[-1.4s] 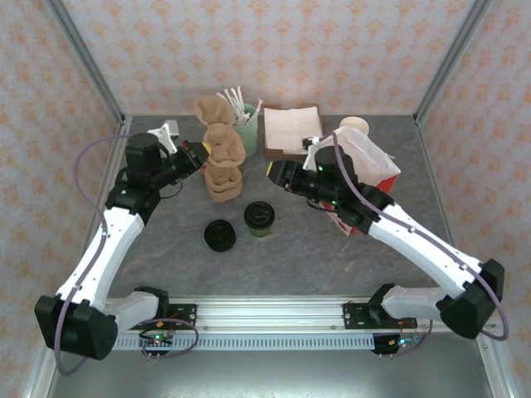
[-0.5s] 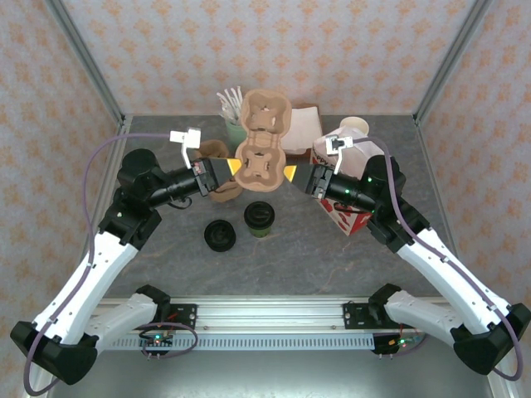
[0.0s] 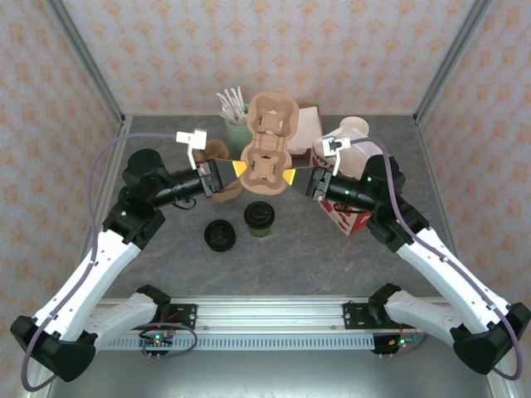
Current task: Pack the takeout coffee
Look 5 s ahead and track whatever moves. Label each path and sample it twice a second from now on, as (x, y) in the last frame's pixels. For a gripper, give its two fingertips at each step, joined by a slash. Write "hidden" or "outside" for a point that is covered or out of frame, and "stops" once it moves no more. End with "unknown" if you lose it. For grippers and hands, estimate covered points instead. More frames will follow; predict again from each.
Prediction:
brown pulp cup carrier: (270, 143) (268, 158) (267, 173) (266, 184) (266, 189) (266, 189) (268, 189) stops
robot's left gripper: (245, 164)/(245, 164) (236, 160)/(247, 166) (244, 155)/(258, 179) (256, 174)/(263, 198) (265, 180)/(269, 197) (266, 176)/(270, 195) (268, 179)/(271, 193) (268, 179)/(271, 192) (264, 178)/(268, 191) (265, 180)/(270, 193) (266, 181)/(270, 194)
robot's right gripper: (284, 173)/(286, 173) (289, 176)/(289, 176) (283, 195)/(283, 195) (285, 206)/(285, 206) (285, 209)/(285, 209) (285, 209)/(285, 209) (287, 208)/(288, 207) (340, 182)/(357, 183) (389, 160)/(408, 170) (370, 149)/(388, 155) (364, 146)/(387, 151)

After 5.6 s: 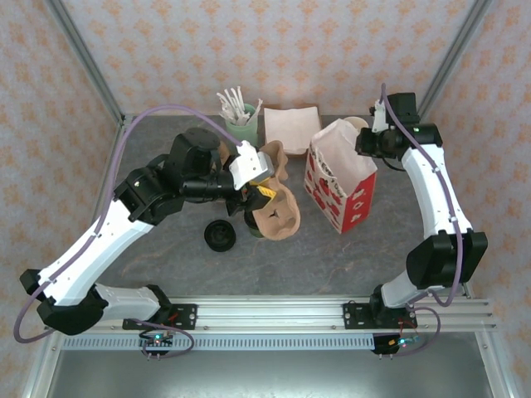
brown pulp cup carrier: (274, 191) (284, 177) (286, 173) (300, 154) (307, 151) (301, 178) (300, 187) (299, 196) (297, 198) stops
red and white paper bag: (340, 176) (334, 176) (322, 193) (312, 195) (304, 201) (302, 211) stops
robot's left gripper: (271, 181)/(275, 193) (278, 166)/(282, 177) (280, 162)/(285, 172) (292, 139)/(298, 148) (296, 136)/(302, 142) (293, 168)/(299, 173) (300, 185)/(305, 190) (296, 194)/(301, 199) (292, 190)/(297, 194) stops
robot's right gripper: (359, 146)/(363, 146) (346, 151)/(346, 151) (338, 170)/(338, 170) (335, 169)/(335, 169) (323, 180)/(324, 180) (321, 185)/(321, 185) (320, 184)/(320, 184) (318, 184)/(318, 184) (314, 188)/(315, 188) stops

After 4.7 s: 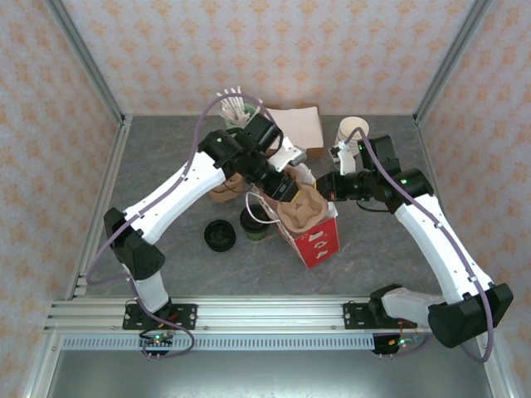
brown pulp cup carrier: (295, 197) (294, 198) (293, 199) (293, 201) (294, 205) (299, 211) (300, 212) (300, 212) (303, 212) (306, 212) (311, 214)
red and white paper bag: (299, 213) (300, 212) (301, 211) (301, 211) (302, 212) (306, 211) (307, 211) (307, 210) (311, 210) (312, 210) (317, 211)
robot's left gripper: (290, 192)/(295, 196) (288, 190)/(294, 194) (289, 190)/(294, 195) (288, 191)/(293, 196) (288, 197)/(293, 202) (295, 200)/(300, 206) (295, 202)/(300, 207) (297, 200)/(302, 205) (302, 198)/(306, 203) (304, 199)/(309, 204) (308, 203)/(313, 209)
robot's right gripper: (314, 189)/(314, 189) (315, 188)/(315, 188) (315, 188)/(315, 188) (316, 187)/(316, 187) (316, 185)/(316, 185) (318, 186)/(318, 186) (319, 187)/(319, 187) (323, 185)/(323, 185) (326, 185)/(326, 185) (329, 186)/(329, 186) (337, 186)/(337, 186)

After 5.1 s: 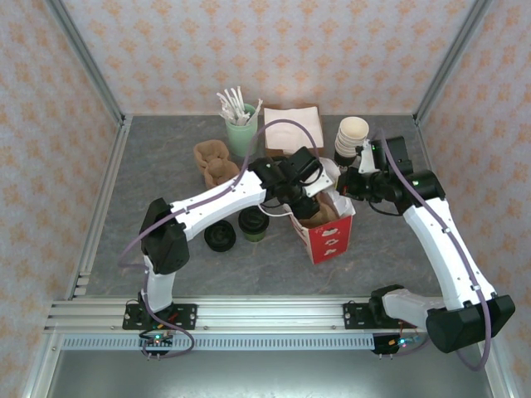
red and white paper bag: (318, 211) (318, 211) (319, 211) (319, 211) (317, 211) (317, 211) (317, 210) (311, 206) (306, 201) (305, 201) (309, 204)
robot's left gripper: (308, 204)/(313, 210) (309, 206)/(314, 213) (309, 206)/(314, 213) (310, 206)/(315, 213) (312, 207)/(316, 214) (308, 201)/(319, 217) (303, 196)/(315, 212) (312, 175)/(326, 191) (314, 140)/(333, 153) (269, 110)/(292, 115) (244, 118)/(268, 123)
robot's right gripper: (338, 185)/(338, 185) (340, 186)/(340, 186) (340, 186)/(340, 186) (342, 186)/(342, 186) (343, 186)/(343, 186) (343, 186)/(343, 186) (340, 182)/(340, 182) (336, 181)/(336, 181) (330, 175)/(330, 175) (325, 177)/(332, 182) (341, 159)/(357, 170)

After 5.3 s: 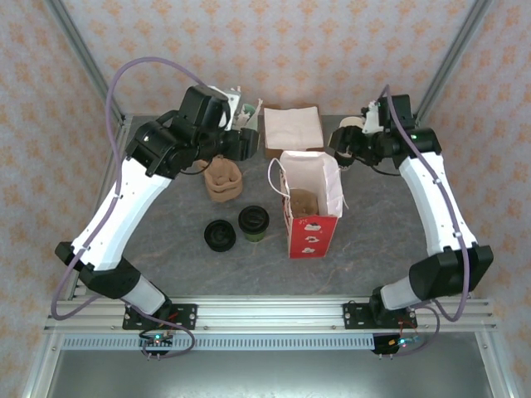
brown pulp cup carrier: (304, 216) (304, 216) (304, 218) (301, 227) (299, 233) stops
red and white paper bag: (309, 204) (309, 204) (310, 209) (309, 220) (305, 227) stops
robot's left gripper: (228, 134)/(252, 139) (222, 159)/(245, 164) (220, 173)/(242, 177) (232, 196)/(251, 199) (232, 204)/(260, 208) (238, 211)/(265, 215) (241, 215)/(268, 219) (241, 217)/(267, 221) (240, 217)/(266, 222) stops
robot's right gripper: (332, 144)/(349, 152) (319, 157)/(335, 161) (322, 176)/(325, 176) (324, 188)/(325, 188) (320, 194)/(323, 195) (318, 190)/(329, 194) stops

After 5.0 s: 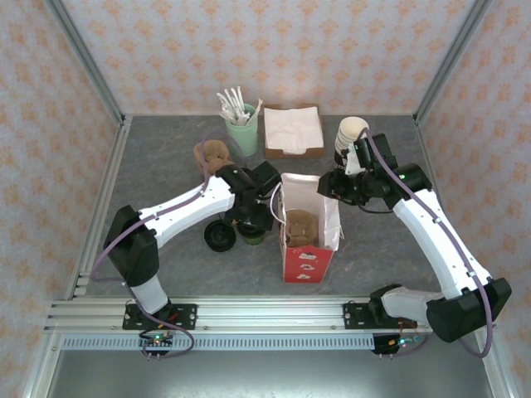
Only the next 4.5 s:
brown pulp cup carrier: (301, 234) (301, 234) (301, 234) (293, 230) (279, 222) (270, 215) (270, 226) (270, 226) (270, 226) (269, 230)
red and white paper bag: (309, 227) (309, 227) (307, 227) (293, 223) (276, 215) (272, 210) (272, 218) (271, 218) (272, 218) (268, 223)
green coffee cup with black lid: (252, 226) (252, 226) (239, 195) (226, 169) (229, 154) (245, 165) (261, 180) (266, 182) (268, 186) (262, 197)
robot's left gripper: (239, 220)/(264, 225) (241, 221)/(262, 225) (224, 191)/(246, 192) (202, 171)/(226, 171) (201, 154)/(226, 153) (222, 160)/(246, 161) (241, 175)/(263, 180) (249, 176)/(271, 182) (253, 178)/(275, 185) (249, 191)/(270, 198)
robot's right gripper: (320, 189)/(330, 193) (320, 189)/(330, 193) (321, 188)/(328, 191) (318, 179)/(318, 179) (298, 171)/(298, 171) (296, 168)/(296, 168) (287, 179)/(299, 185) (295, 164)/(308, 170) (285, 170)/(296, 173) (287, 179)/(290, 180)

